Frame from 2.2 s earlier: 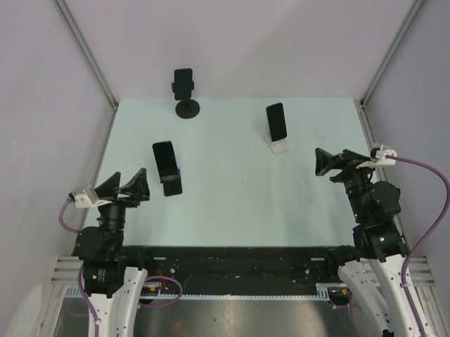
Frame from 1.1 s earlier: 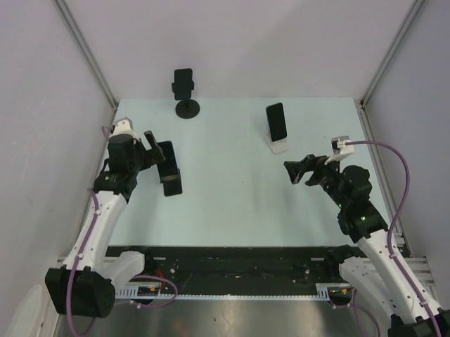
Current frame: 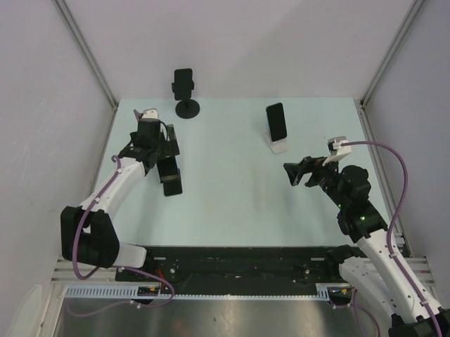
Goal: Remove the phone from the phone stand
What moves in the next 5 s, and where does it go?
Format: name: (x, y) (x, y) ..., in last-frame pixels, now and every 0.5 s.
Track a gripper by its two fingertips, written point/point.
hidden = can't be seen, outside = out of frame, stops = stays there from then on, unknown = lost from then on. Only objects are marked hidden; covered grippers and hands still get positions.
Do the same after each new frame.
black phone with blue edge: (165, 160) (165, 160) (167, 161) (181, 164) (212, 179) (216, 181) (228, 180) (260, 176) (283, 182) (287, 185) (293, 183)
robot's left gripper: (150, 152)/(174, 147) (154, 154)/(174, 149) (155, 154)/(174, 149) (168, 155)/(186, 151) (203, 169)/(218, 167) (209, 173)/(224, 169) (208, 171)/(223, 169) (172, 159)/(195, 161) (156, 173)/(180, 175) (156, 177)/(180, 180) (155, 177)/(180, 179)
robot's right gripper: (285, 164)/(307, 159) (285, 164)/(307, 159) (282, 166)/(303, 160) (252, 177)/(266, 170) (222, 196)/(235, 187) (221, 194)/(222, 193) (226, 193)/(227, 193) (266, 186)/(267, 186) (285, 191)/(286, 191) (280, 199)/(281, 200) (293, 195)/(293, 195)

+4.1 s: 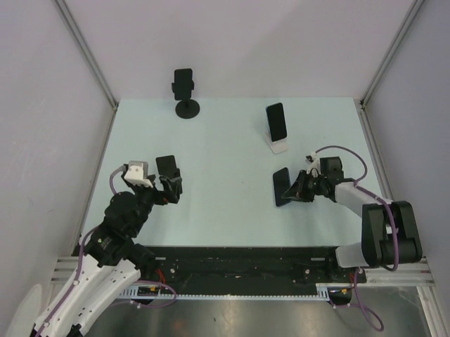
black phone with blue edge: (282, 187) (288, 185) (294, 183) (299, 181) (300, 184) stops
robot's right gripper: (283, 196)/(284, 196) (280, 199)/(281, 199) (296, 194)/(297, 194) (300, 191)/(303, 193) (304, 187)/(320, 194) (292, 187)/(316, 189) (288, 192)/(312, 189) (292, 190)/(315, 187) (293, 191)/(316, 188) (293, 192)/(316, 189) (290, 170)/(316, 171)

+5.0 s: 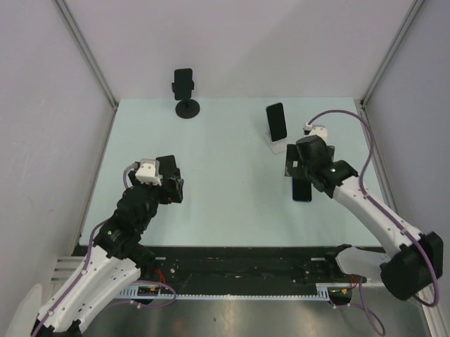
black folding phone stand: (169, 176) (169, 176) (169, 176) (169, 176) (168, 176) (167, 176) (167, 176) (154, 165) (135, 154) (121, 150) (124, 153)
robot's left gripper: (156, 177)/(182, 179) (158, 171)/(183, 171) (154, 169)/(178, 166) (157, 166)/(178, 163) (157, 164)/(176, 162) (153, 162)/(176, 161) (155, 165)/(177, 165) (146, 160)/(163, 160) (115, 139)/(133, 140) (110, 140)/(127, 140) (113, 143)/(130, 144)
robot's right gripper: (291, 167)/(317, 168) (321, 154)/(351, 158) (331, 165)/(361, 169) (323, 171)/(352, 172) (322, 172)/(352, 173) (318, 174)/(347, 174) (312, 176)/(340, 174) (309, 177)/(337, 174) (308, 178)/(335, 174) (306, 178)/(333, 174) (304, 178)/(331, 174)

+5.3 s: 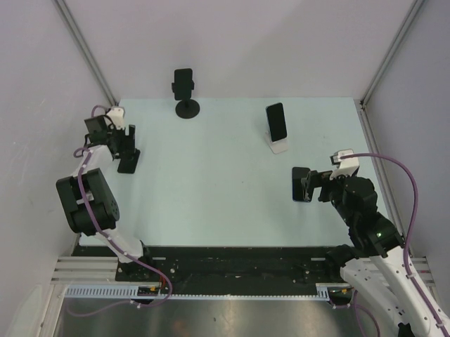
black phone: (276, 122) (276, 122) (276, 122) (276, 122) (276, 122) (276, 122) (277, 121) (278, 119) (288, 124) (325, 172) (327, 189)
robot's left gripper: (113, 143)/(134, 144) (108, 139)/(132, 137) (148, 133)/(172, 133) (175, 173)/(196, 178) (176, 176)/(197, 182) (175, 175)/(196, 182) (175, 175)/(196, 182) (174, 174)/(196, 180) (174, 173)/(196, 179) (174, 172)/(196, 179) (178, 173)/(200, 181)
robot's right gripper: (302, 179)/(329, 174) (297, 172)/(324, 167) (288, 141)/(312, 138) (283, 120)/(305, 118) (267, 111)/(287, 106) (264, 116)/(283, 110) (264, 118)/(282, 111) (265, 118)/(280, 112) (279, 111)/(297, 107) (318, 158)/(338, 161) (321, 178)/(339, 182)

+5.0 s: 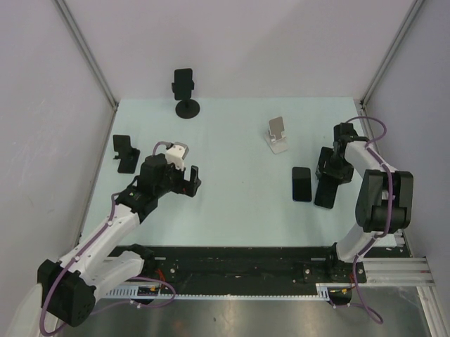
black phone: (327, 190) (323, 187) (322, 186) stops
white folding phone stand: (277, 136) (277, 136) (277, 136) (277, 136) (277, 136) (277, 136) (277, 136) (277, 136) (277, 136) (277, 136) (267, 137)
robot's right gripper: (320, 178)/(339, 183) (315, 176)/(332, 180) (312, 174)/(332, 178) (324, 164)/(340, 172) (321, 170)/(332, 180) (318, 166)/(328, 176) (304, 142)/(315, 149) (289, 134)/(295, 142) (284, 133)/(288, 141) (286, 135)/(288, 137) (278, 137)/(278, 137)

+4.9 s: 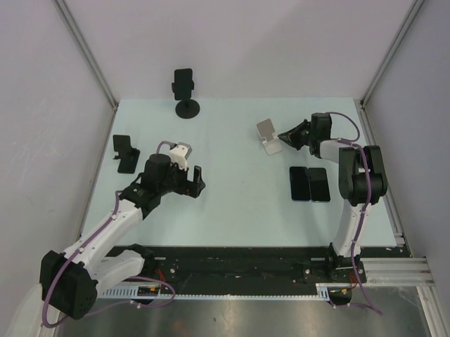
white folding phone stand: (269, 137) (251, 138) (251, 138) (250, 139) (249, 140) (245, 142) (231, 154) (224, 160) (222, 160) (209, 159) (180, 156)
robot's left gripper: (184, 177)/(204, 184) (196, 169)/(216, 172) (201, 165)/(220, 168) (195, 170)/(215, 173) (195, 169)/(214, 172) (199, 160)/(218, 160) (205, 151)/(223, 148) (205, 152)/(224, 147) (209, 150)/(223, 148) (201, 148)/(217, 148) (165, 139)/(182, 141)
robot's right gripper: (279, 136)/(280, 136) (252, 161)/(252, 161) (249, 140)/(256, 145) (257, 133)/(269, 136) (263, 148)/(263, 148) (253, 153)/(254, 153) (233, 167)/(233, 167) (227, 169)/(228, 169) (226, 170)/(227, 171) (222, 168)/(238, 171) (246, 171)/(266, 168)

